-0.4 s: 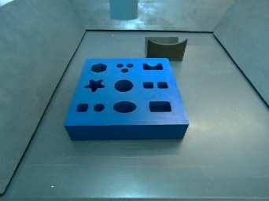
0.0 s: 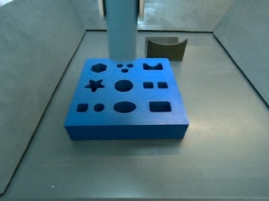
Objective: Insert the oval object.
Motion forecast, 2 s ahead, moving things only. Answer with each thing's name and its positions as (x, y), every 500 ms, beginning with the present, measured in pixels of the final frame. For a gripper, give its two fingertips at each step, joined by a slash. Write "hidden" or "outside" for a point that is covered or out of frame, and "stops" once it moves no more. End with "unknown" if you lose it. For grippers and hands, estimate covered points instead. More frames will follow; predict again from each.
light blue oval peg: (122, 29) (129, 68) (128, 79) (127, 89) (126, 95)
robot gripper: (104, 20)/(140, 21) (113, 66)/(145, 69) (113, 78)/(143, 82) (113, 90)/(140, 94) (113, 98)/(138, 102)

